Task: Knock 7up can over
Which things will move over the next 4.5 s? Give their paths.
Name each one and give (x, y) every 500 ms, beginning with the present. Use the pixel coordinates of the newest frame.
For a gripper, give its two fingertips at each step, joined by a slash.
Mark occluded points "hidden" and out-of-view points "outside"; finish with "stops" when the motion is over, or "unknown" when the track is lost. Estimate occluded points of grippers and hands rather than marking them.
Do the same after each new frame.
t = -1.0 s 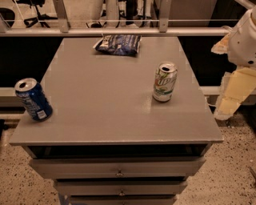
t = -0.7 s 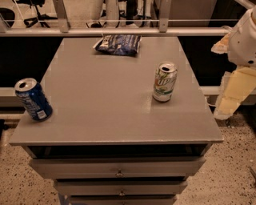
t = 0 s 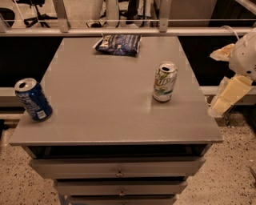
white and green 7up can: (165, 82) (165, 82) (165, 82) (165, 82) (159, 78) (148, 74) (134, 70) (138, 70) (142, 68) (141, 69)
robot gripper: (212, 114)/(211, 55) (197, 111)/(201, 59) (182, 106)/(188, 59) (169, 104)/(174, 61) (154, 98)/(160, 57) (137, 89)/(142, 49) (120, 79)/(123, 39) (127, 80)/(129, 39) (140, 80)/(141, 39) (152, 82)/(153, 41)

